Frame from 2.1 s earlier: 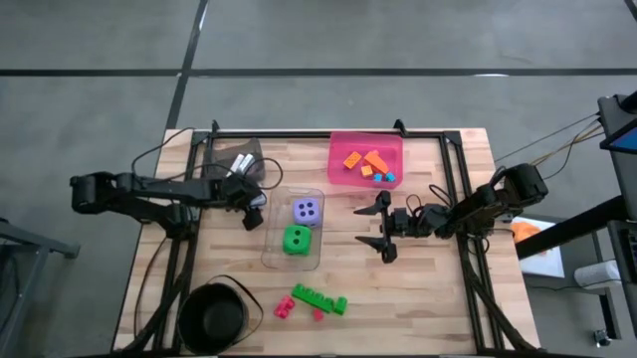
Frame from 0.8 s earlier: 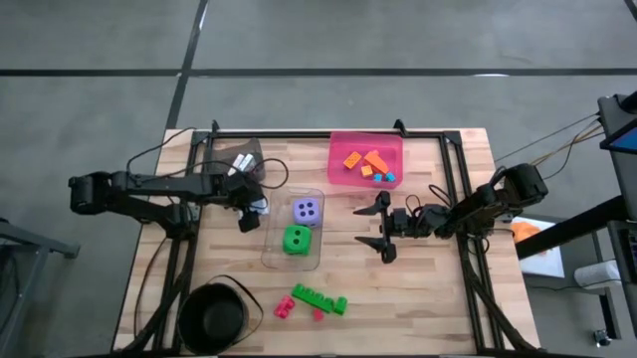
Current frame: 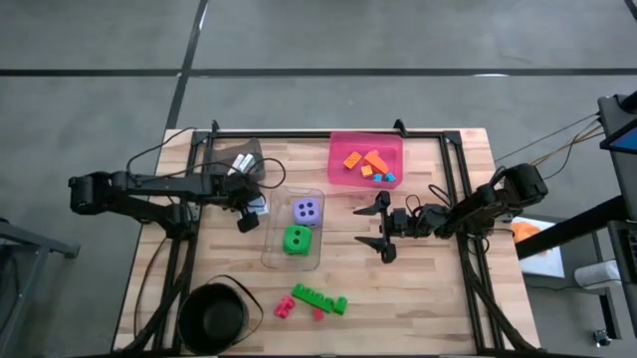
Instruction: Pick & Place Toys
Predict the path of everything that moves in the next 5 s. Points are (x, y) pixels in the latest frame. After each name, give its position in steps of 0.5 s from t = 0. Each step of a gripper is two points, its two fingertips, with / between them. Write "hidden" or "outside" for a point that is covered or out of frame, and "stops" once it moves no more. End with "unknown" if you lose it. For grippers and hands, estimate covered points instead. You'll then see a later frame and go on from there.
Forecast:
blue and white card box: (255, 205) (255, 206) (255, 207) (255, 206) (254, 198) (252, 182) (240, 162) (231, 158) (228, 157) stops
robot's left gripper: (249, 196)/(257, 216) (249, 197)/(256, 218) (248, 202)/(256, 221) (247, 202)/(254, 217) (249, 195)/(256, 210) (254, 180)/(262, 194) (231, 155)/(246, 165) (219, 157)/(236, 163) stops

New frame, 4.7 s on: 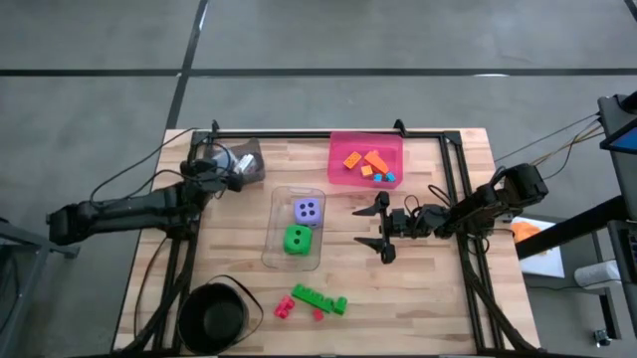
robot's left gripper: (213, 156)/(234, 162) (227, 157)/(245, 165) (255, 170)/(264, 182) (268, 196)/(266, 215) (260, 212)/(256, 234) (251, 221)/(244, 244) (251, 213)/(245, 236) stops

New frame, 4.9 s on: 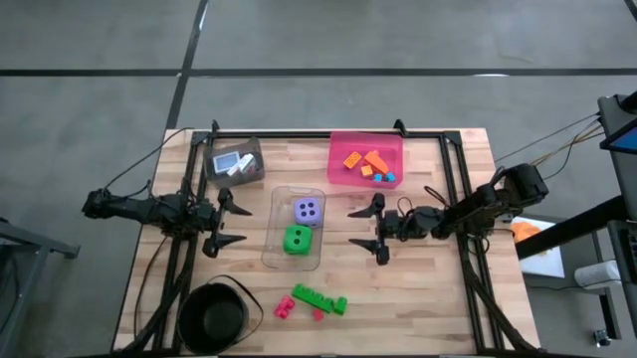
small green block: (340, 305) hidden hidden hidden hidden hidden hidden hidden hidden (301, 329) (321, 271)
robot's right gripper: (348, 239)/(348, 216) (334, 278)/(332, 255) (339, 316)/(343, 291) (338, 321)/(342, 297) (337, 316)/(341, 293) (337, 316)/(342, 293) (339, 310)/(340, 299) (347, 306)/(349, 296) (323, 318)/(322, 306) (294, 341)/(291, 329) (322, 275)/(322, 263)

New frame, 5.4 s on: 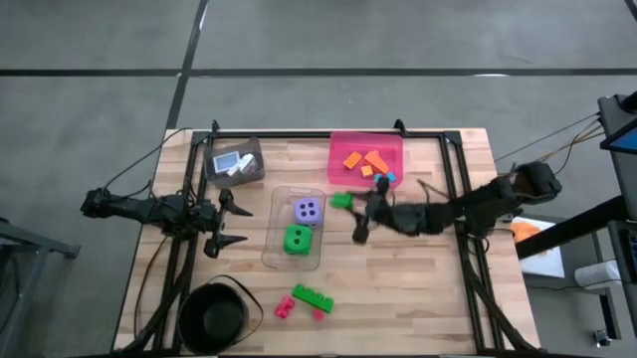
small green block: (341, 201) (360, 164) (356, 171) stops
robot's right gripper: (340, 205)/(344, 196) (359, 166)/(365, 160) (356, 171)/(369, 160) (336, 201)/(344, 185) (335, 275)/(338, 253) (328, 306)/(332, 284) (329, 313)/(332, 290) (328, 315)/(332, 293) (325, 315)/(329, 294) (325, 306)/(327, 296) (324, 303)/(326, 293)

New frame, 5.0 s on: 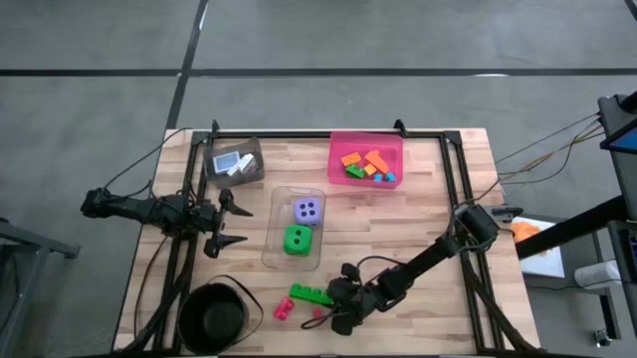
long green block: (312, 294) (292, 313) (299, 313) (317, 260) (337, 195) (350, 161) (352, 161) stops
robot's right gripper: (324, 303)/(326, 293) (308, 317)/(308, 305) (311, 318)/(309, 305) (326, 273)/(327, 261) (345, 205)/(350, 196) (356, 173)/(362, 166) (360, 172)/(367, 165) (351, 176)/(363, 163) (333, 233)/(335, 214) (314, 292)/(311, 268) (297, 316)/(288, 295)

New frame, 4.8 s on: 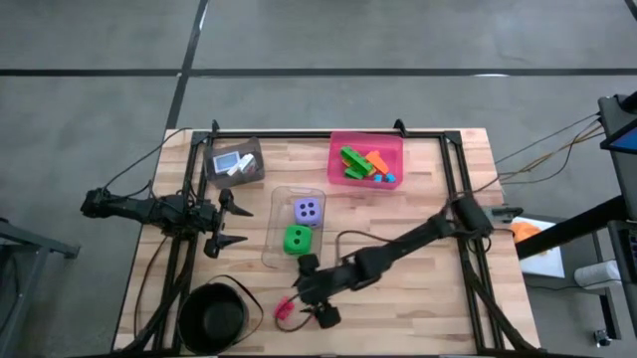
robot's right gripper: (301, 309)/(294, 287) (293, 316)/(283, 297) (291, 323)/(278, 304) (295, 325)/(283, 305) (302, 328)/(291, 307) (291, 328)/(278, 308) (289, 322)/(276, 303) (285, 322)/(272, 303) (256, 350)/(239, 328) (251, 330)/(238, 304) (293, 288)/(288, 261)

